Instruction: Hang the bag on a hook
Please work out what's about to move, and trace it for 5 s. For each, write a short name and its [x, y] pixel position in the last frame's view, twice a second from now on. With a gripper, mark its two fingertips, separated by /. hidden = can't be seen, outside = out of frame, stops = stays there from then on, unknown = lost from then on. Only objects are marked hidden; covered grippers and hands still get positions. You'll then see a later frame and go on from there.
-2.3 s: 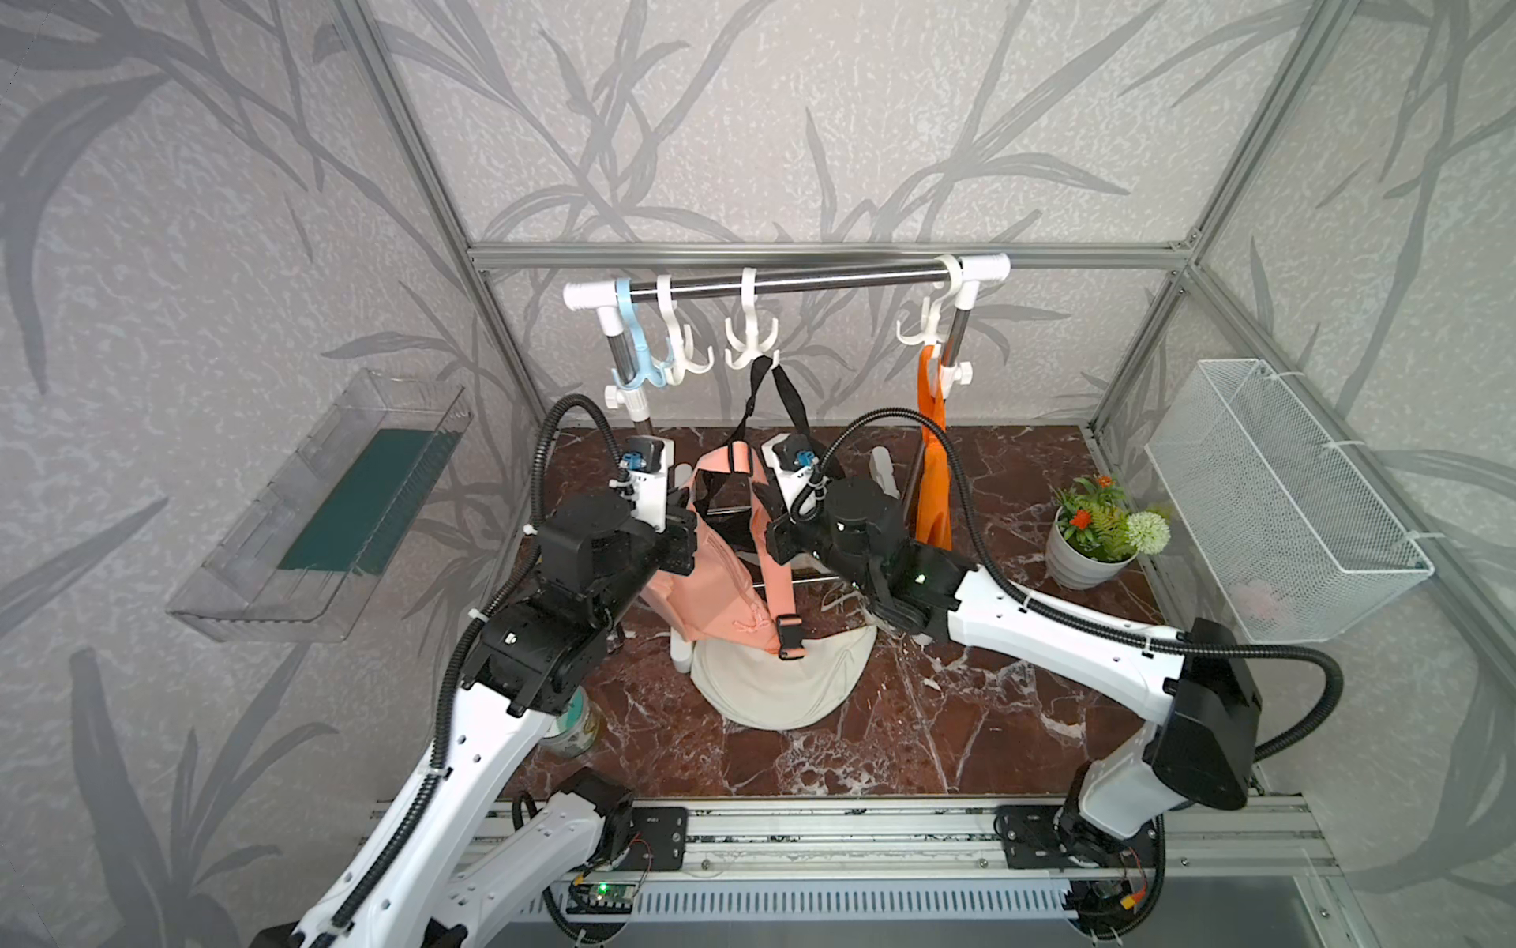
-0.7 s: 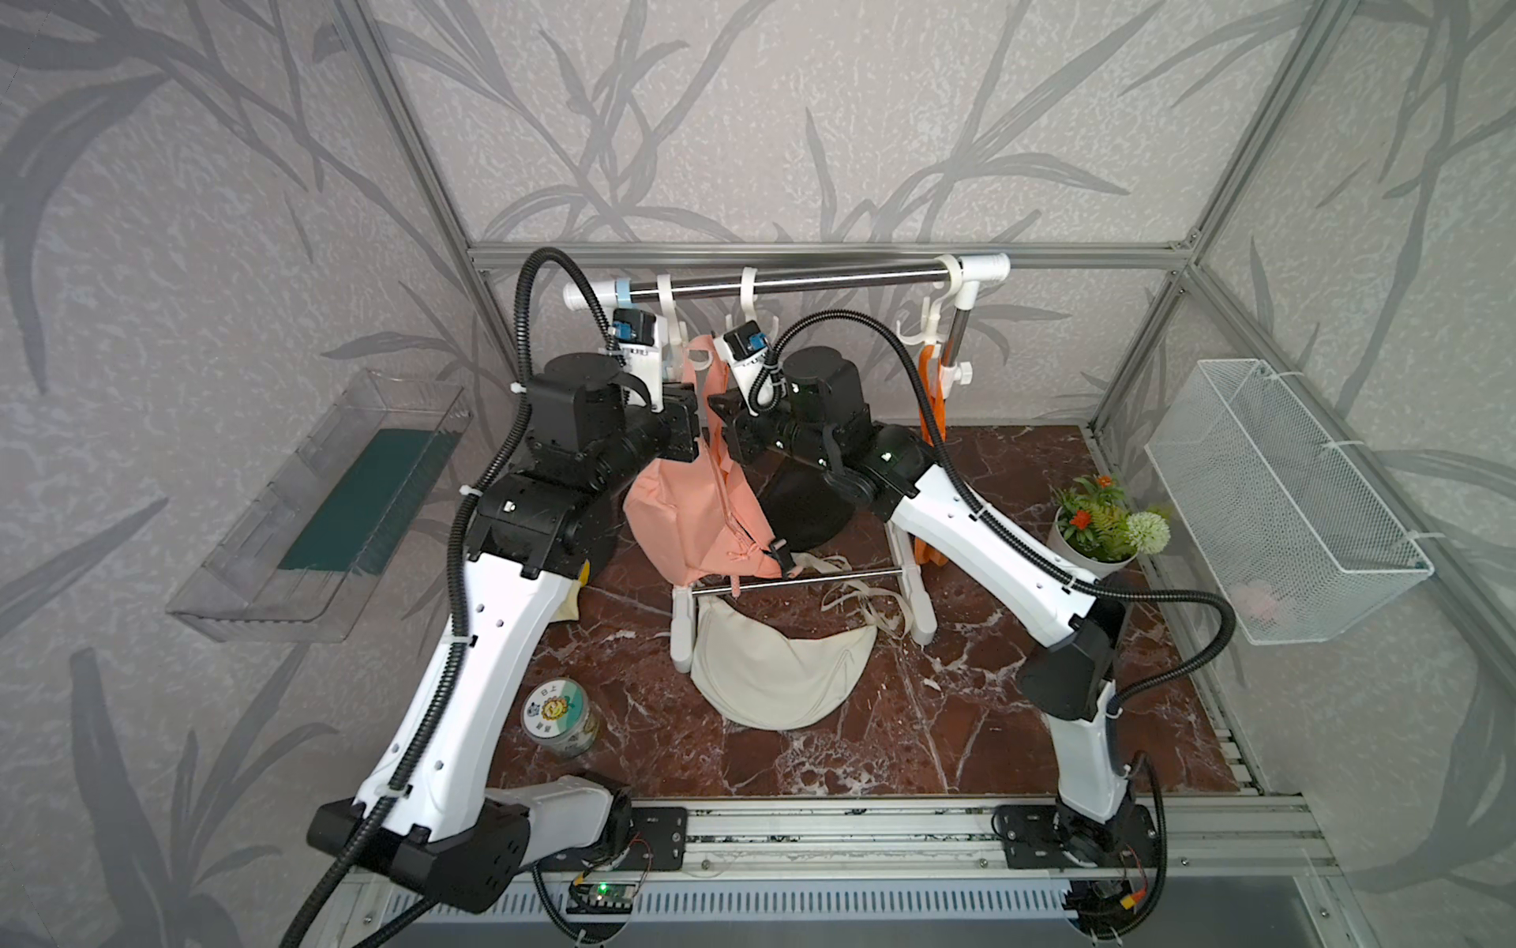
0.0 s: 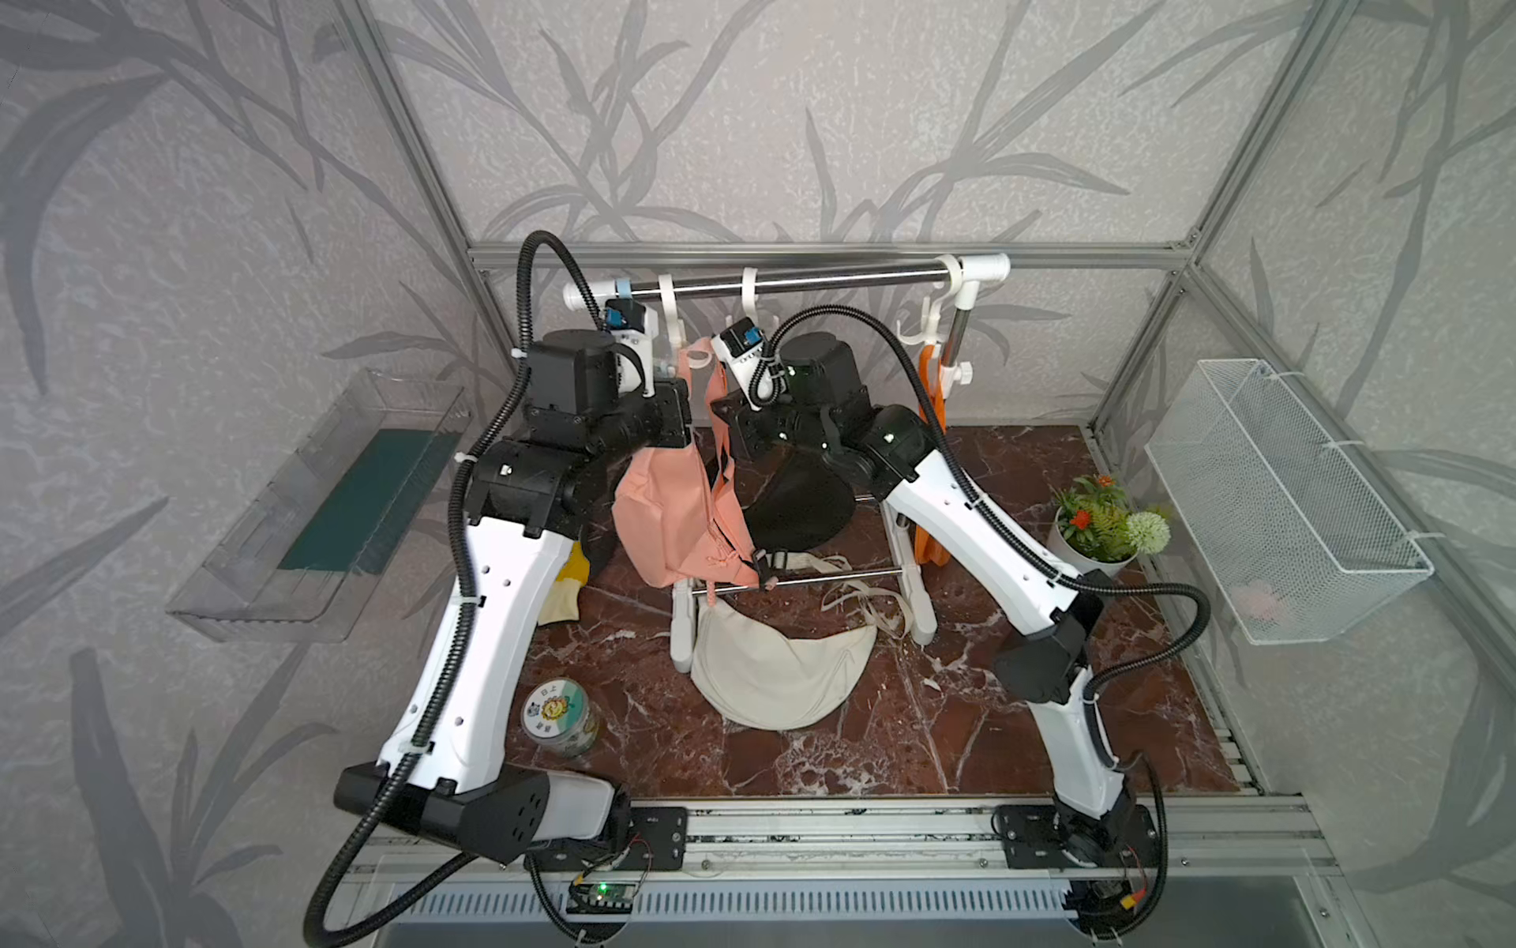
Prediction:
pink sling bag: [682, 498] [695, 510] [707, 521] [720, 533] [734, 551] [748, 556] [758, 552] [763, 545] [755, 527] [746, 524] [741, 520]
robot's left gripper: [687, 391]/[689, 391] [691, 400]/[692, 400] [678, 413]/[688, 412] [668, 412]/[683, 412] [641, 438]/[681, 440] [674, 504]/[714, 513] [706, 559]/[750, 585] [728, 545]/[730, 546] [712, 513]/[713, 513] stops
robot's right gripper: [712, 407]/[713, 406] [711, 419]/[712, 419] [704, 457]/[728, 437] [755, 474]/[784, 447] [790, 562]/[820, 541] [764, 564]/[780, 553] [761, 562]/[779, 549] [759, 560]/[782, 543] [799, 582]/[831, 562] [761, 567]/[801, 547] [760, 563]/[805, 546]

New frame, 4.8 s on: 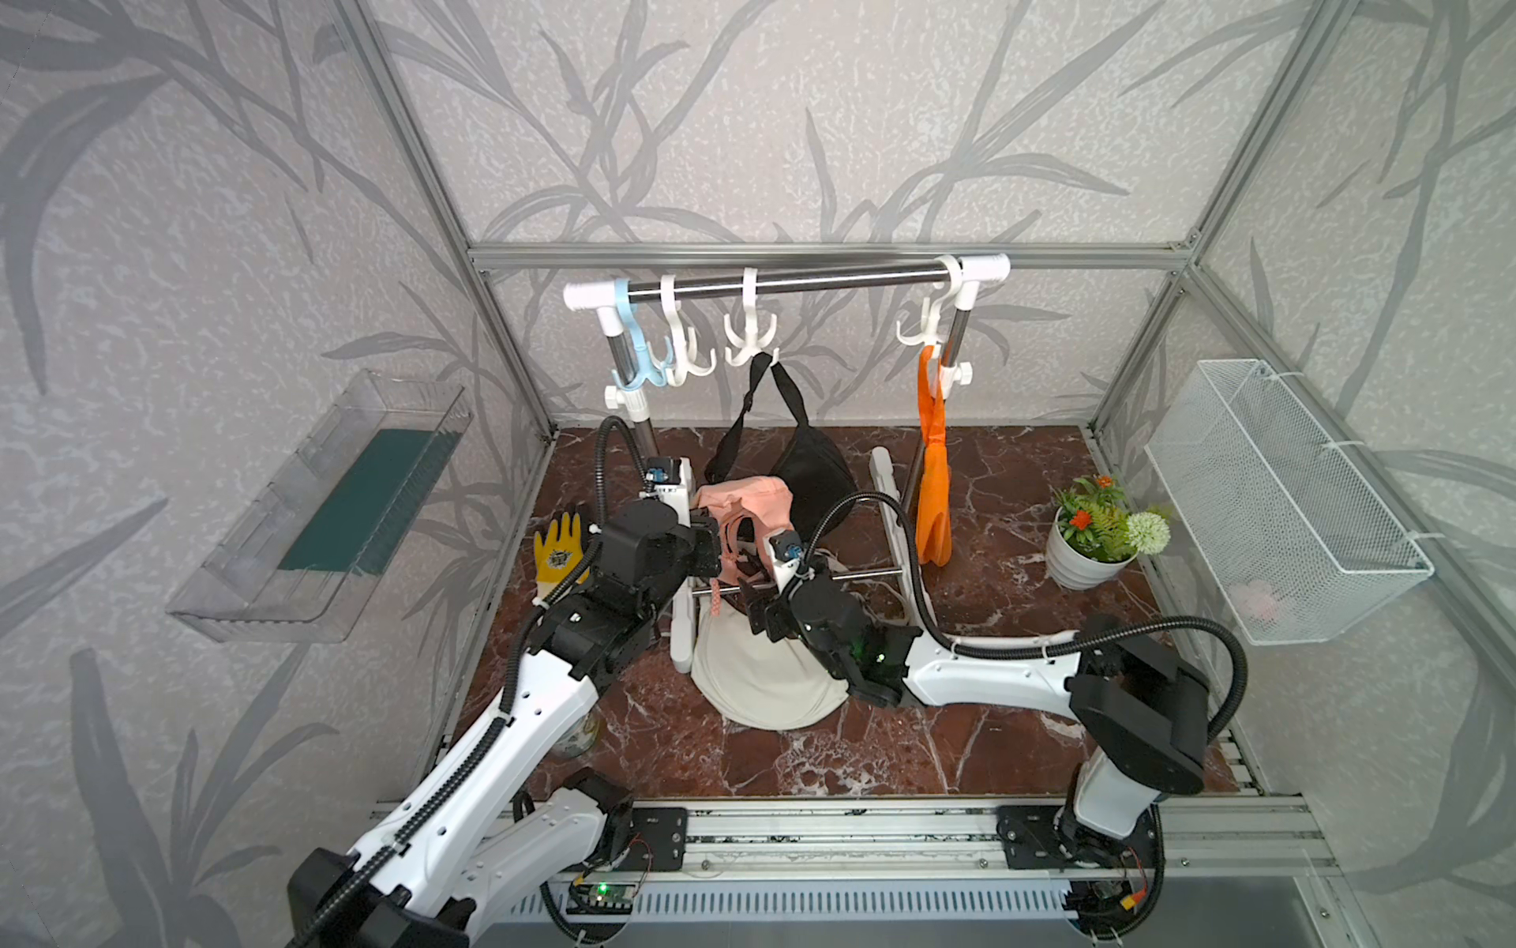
pink sling bag: [741, 521] [739, 517] [752, 543] [786, 558] [777, 566] [756, 562] [740, 561] [728, 547] [717, 518] [708, 495] [712, 484]
robot's left gripper: [706, 512]/[708, 512] [696, 515]/[697, 515] [662, 531]/[718, 541] [721, 507]/[780, 535] [738, 507]/[799, 533] [728, 504]/[765, 515] [720, 510]/[723, 511] [684, 494]/[687, 494] [696, 429]/[698, 430] [698, 410]/[701, 410] [703, 398]/[705, 398]
robot's right gripper: [743, 578]/[790, 554] [800, 531]/[801, 530] [797, 460]/[798, 459] [773, 455]/[774, 454] [768, 466]/[768, 465] [758, 498]/[759, 497] [756, 524]/[770, 506] [742, 495]/[743, 494] [713, 414]/[714, 413] [717, 408]/[717, 407] [739, 378]/[740, 378]

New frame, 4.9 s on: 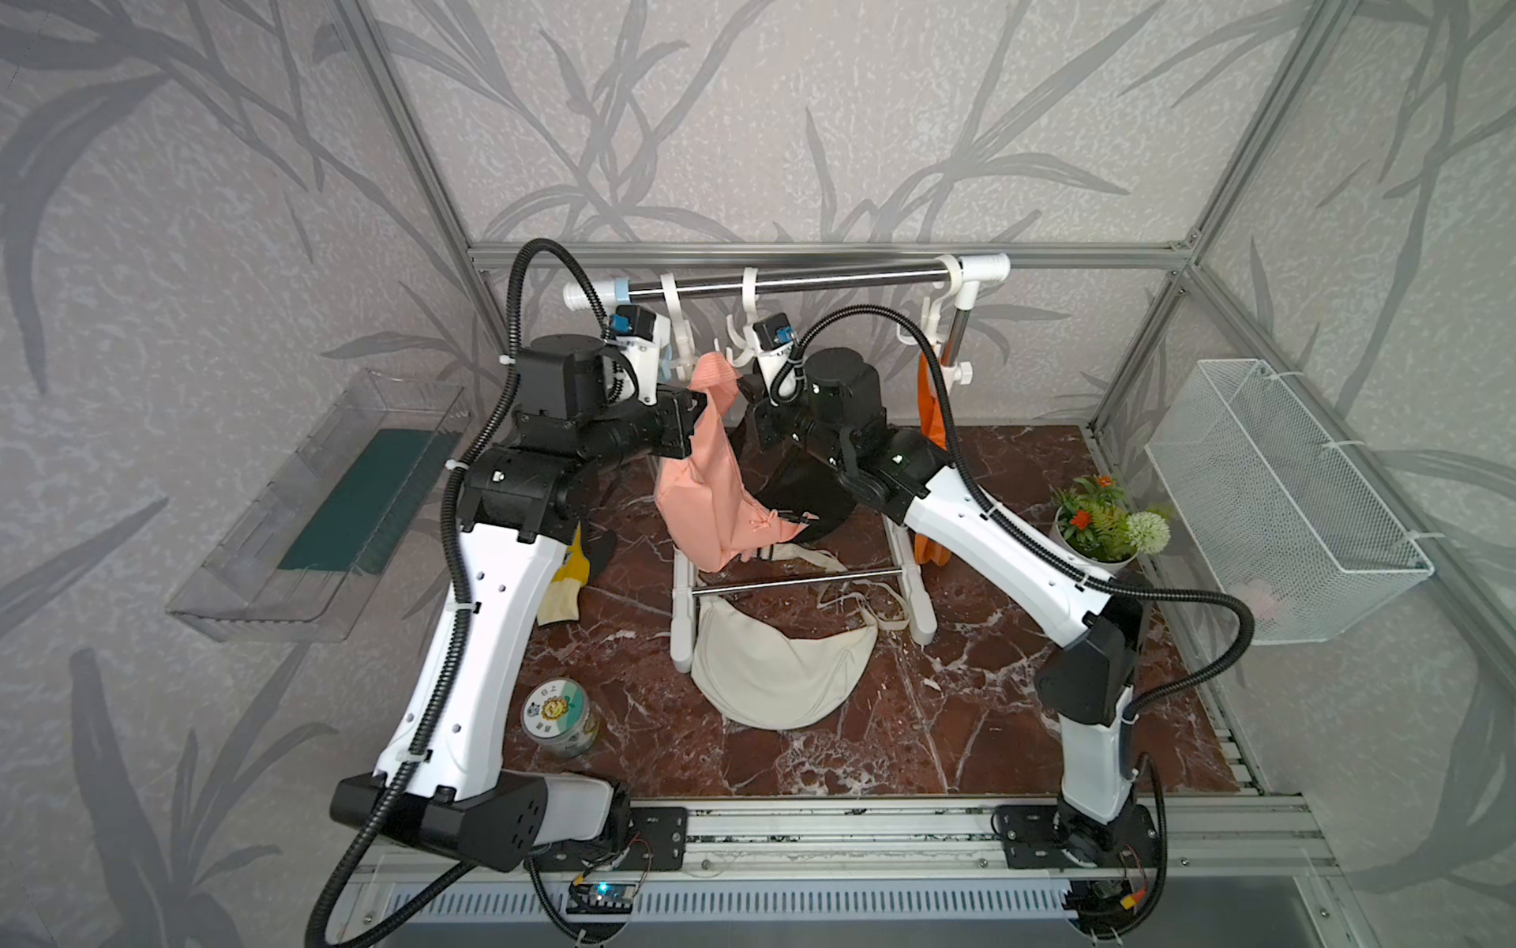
pink sling bag: [713, 486] [708, 479] [699, 477] [690, 475] [689, 467] [693, 456] [697, 445] [693, 442] [683, 443] [687, 440] [680, 424]
robot's left gripper: [704, 399]/[706, 399] [699, 393]/[701, 393] [693, 381]/[695, 381] [675, 385]/[677, 385] [677, 389]/[679, 388] [667, 366]/[669, 366] [676, 366]/[678, 365] [668, 337]/[671, 336] [660, 353]/[663, 352] [663, 357]/[666, 357] [649, 339]/[651, 338]
robot's right gripper: [738, 382]/[739, 382] [743, 358]/[744, 357] [732, 335]/[732, 334] [724, 364]/[724, 363] [724, 372]/[725, 371] [709, 352]/[710, 352] [723, 348]/[723, 347] [731, 311]/[732, 311] [720, 329]/[721, 328] [722, 332]/[723, 331] [743, 323]/[748, 322]

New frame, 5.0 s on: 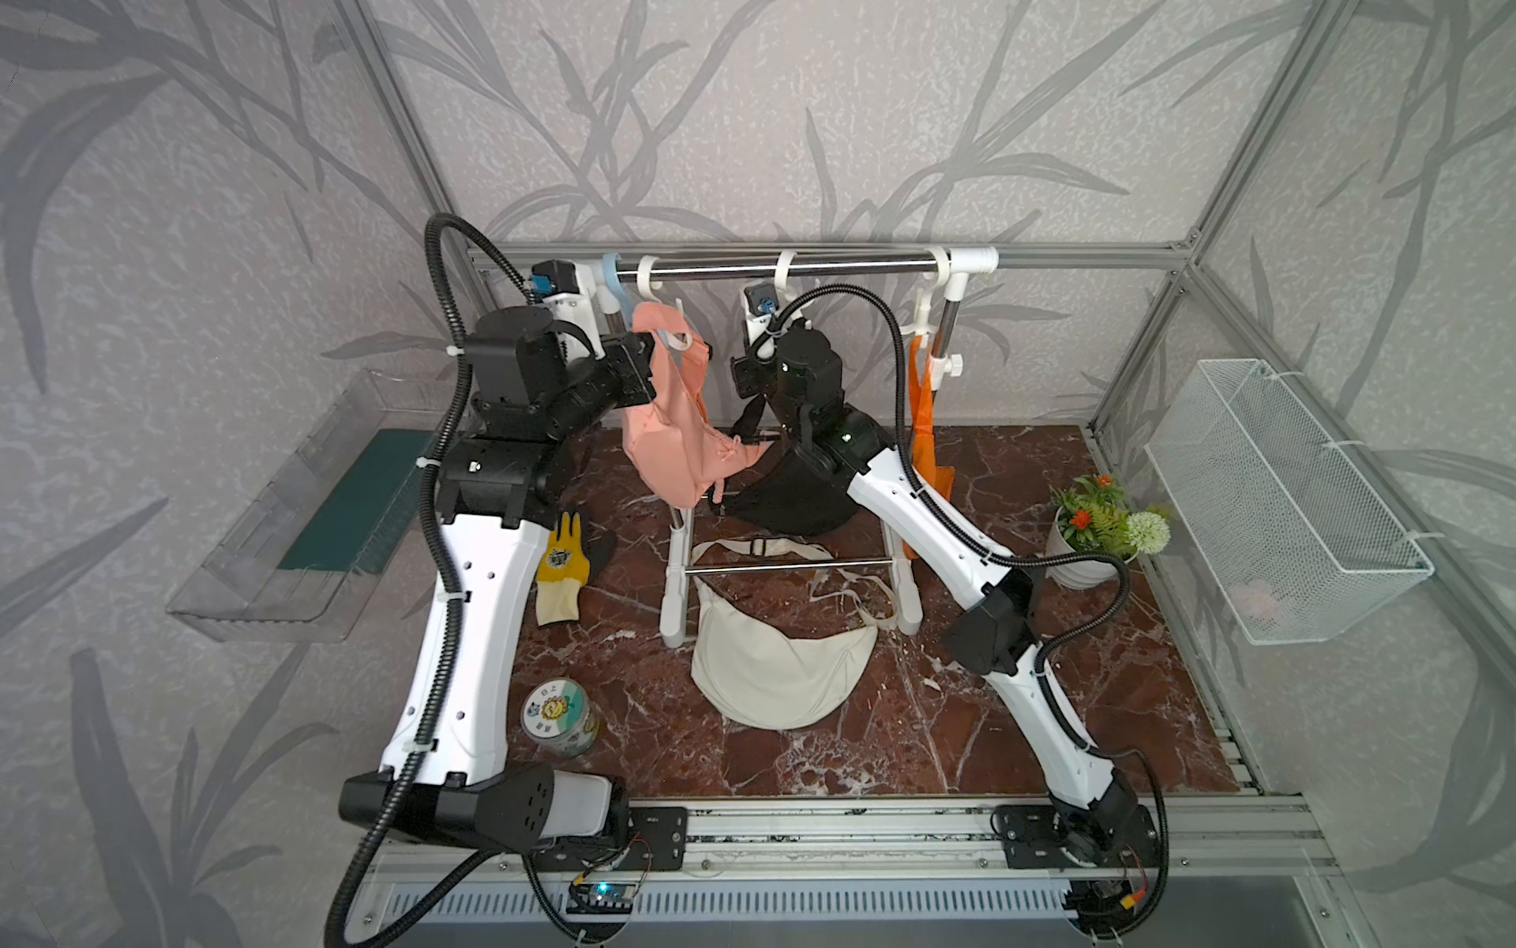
pink sling bag: [680, 424] [680, 426] [680, 441] [683, 452] [696, 448] [713, 460] [709, 466] stops
black sling bag: [796, 474] [808, 468] [815, 464] [820, 462] stops
robot's left gripper: [649, 339]/[651, 338] [645, 339]/[647, 338] [643, 366]/[645, 365] [657, 377]/[659, 376] [680, 379]/[682, 378] [686, 391]/[711, 384] [661, 395]/[707, 393] [587, 424]/[646, 423] [537, 476]/[605, 469] [611, 489]/[672, 498] [727, 528]/[767, 563]
robot's right gripper: [743, 323]/[748, 322] [742, 326]/[755, 321] [728, 381]/[759, 364] [736, 390]/[774, 365] [749, 425]/[789, 389] [777, 463]/[814, 425] [803, 486]/[841, 450] [851, 598]/[886, 574] [839, 609]/[861, 591] [831, 609]/[833, 608] [824, 590]/[825, 588]

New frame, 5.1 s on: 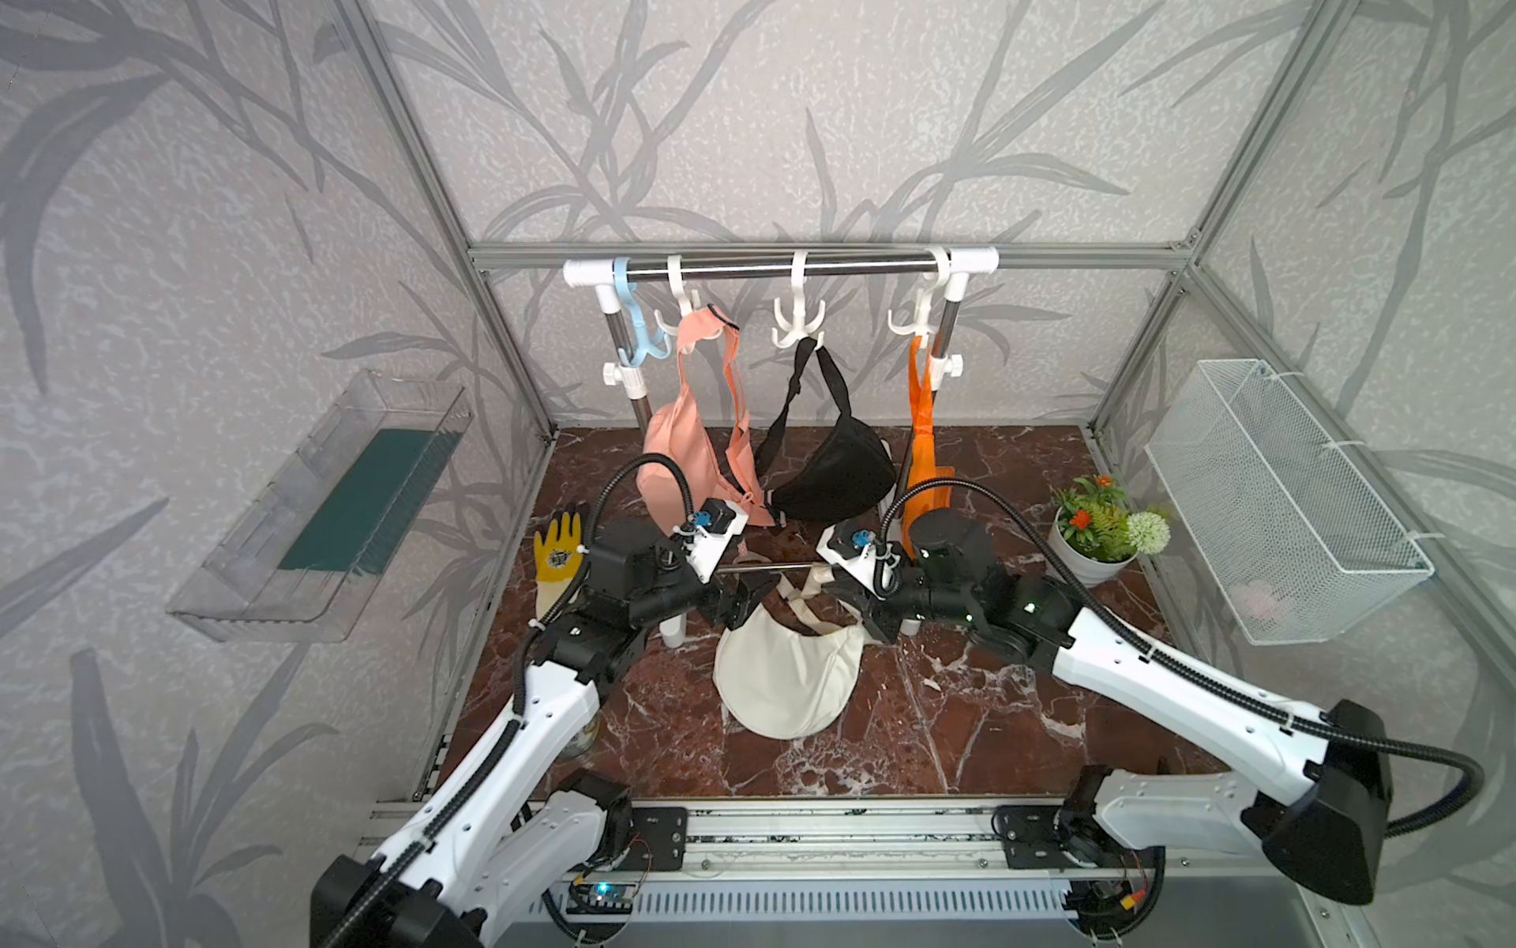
cream crescent bag: [787, 668] [815, 675] [799, 699] [783, 715] [779, 718] [779, 718] [779, 718] [779, 718] [779, 718] [785, 715] [788, 706]
robot's left gripper: [742, 539]/[778, 578] [794, 563]/[816, 599] [758, 531]/[759, 532] [746, 569]/[759, 577] [687, 542]/[743, 560] [600, 566]/[662, 557] [599, 569]/[661, 559] [597, 570]/[659, 560] [630, 572]/[688, 573] [690, 596]/[739, 615] [698, 572]/[729, 580]
robot's right gripper: [824, 590]/[824, 588] [823, 592]/[824, 589] [845, 614]/[846, 611] [860, 641]/[887, 611] [811, 616]/[836, 581] [754, 625]/[765, 588] [755, 611]/[766, 577] [751, 599]/[762, 572] [769, 597]/[769, 597] [764, 558]/[765, 557] [764, 552]/[764, 551]

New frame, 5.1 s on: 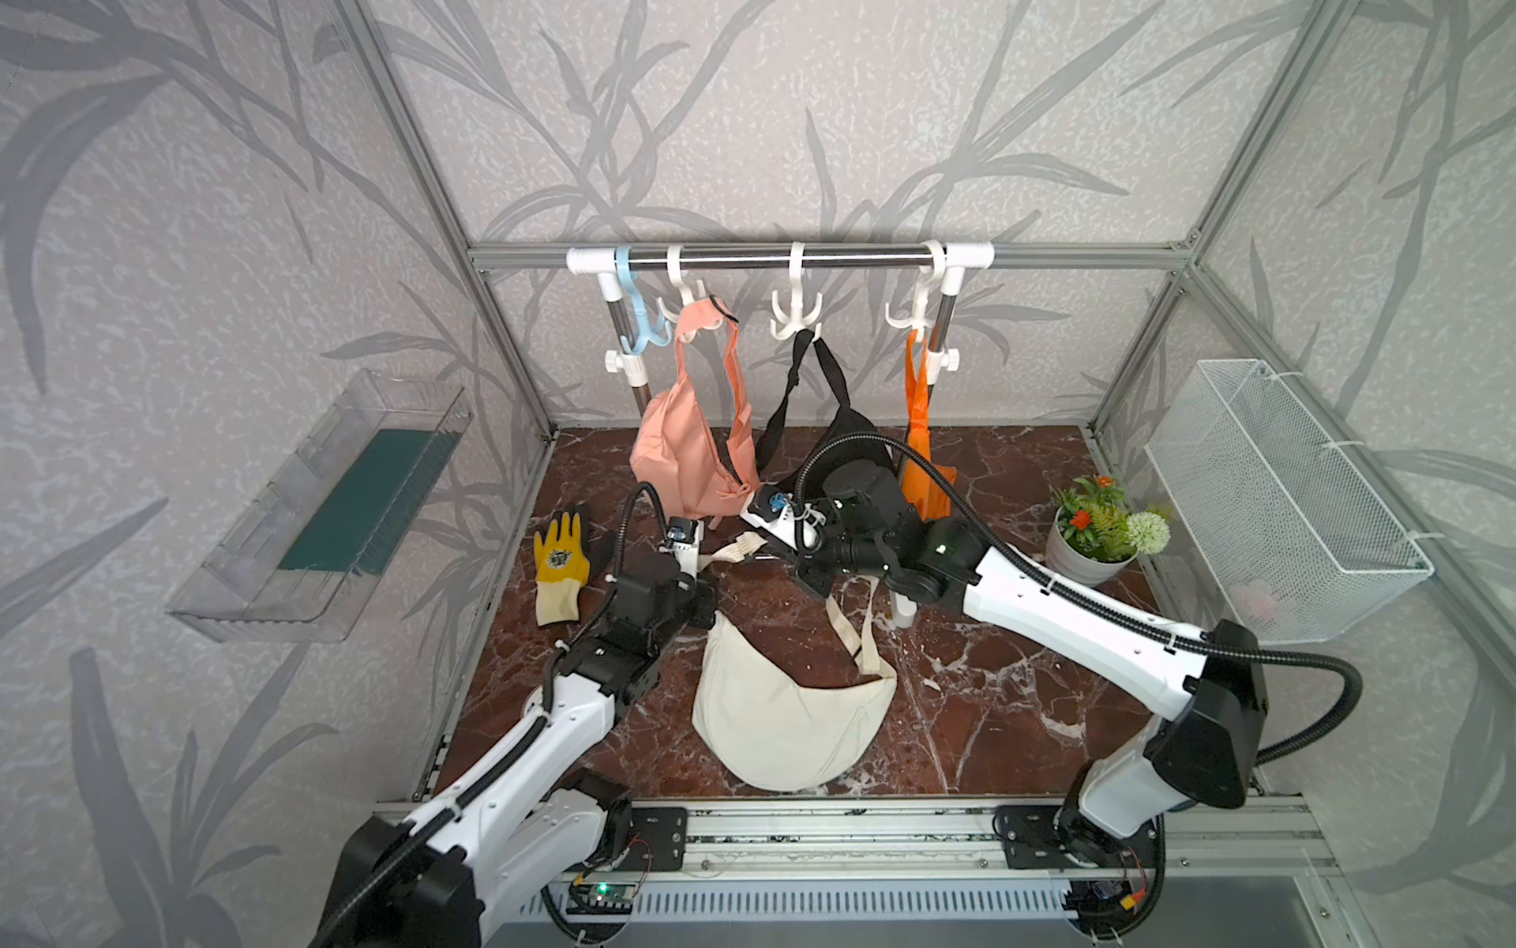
cream crescent bag: [789, 704] [676, 588] [635, 487] [610, 449] [610, 425] [613, 434] [606, 427] [606, 410] [610, 408] [613, 413] [611, 427]
robot's left gripper: [703, 567]/[705, 567] [611, 451]/[613, 451] [581, 367]/[582, 367] [593, 312]/[594, 312] [600, 296]/[601, 296] [597, 308]/[599, 308] [583, 298]/[585, 298] [588, 277]/[589, 277] [603, 278]/[604, 278] [610, 290]/[611, 290] [546, 342]/[601, 339]
robot's right gripper: [763, 550]/[763, 549] [711, 491]/[711, 490] [662, 420]/[663, 419] [679, 356]/[680, 355] [689, 343]/[690, 342] [700, 338]/[701, 338] [696, 330]/[697, 330] [694, 324]/[694, 324] [695, 328]/[696, 327] [696, 335]/[697, 335] [682, 390]/[723, 343]

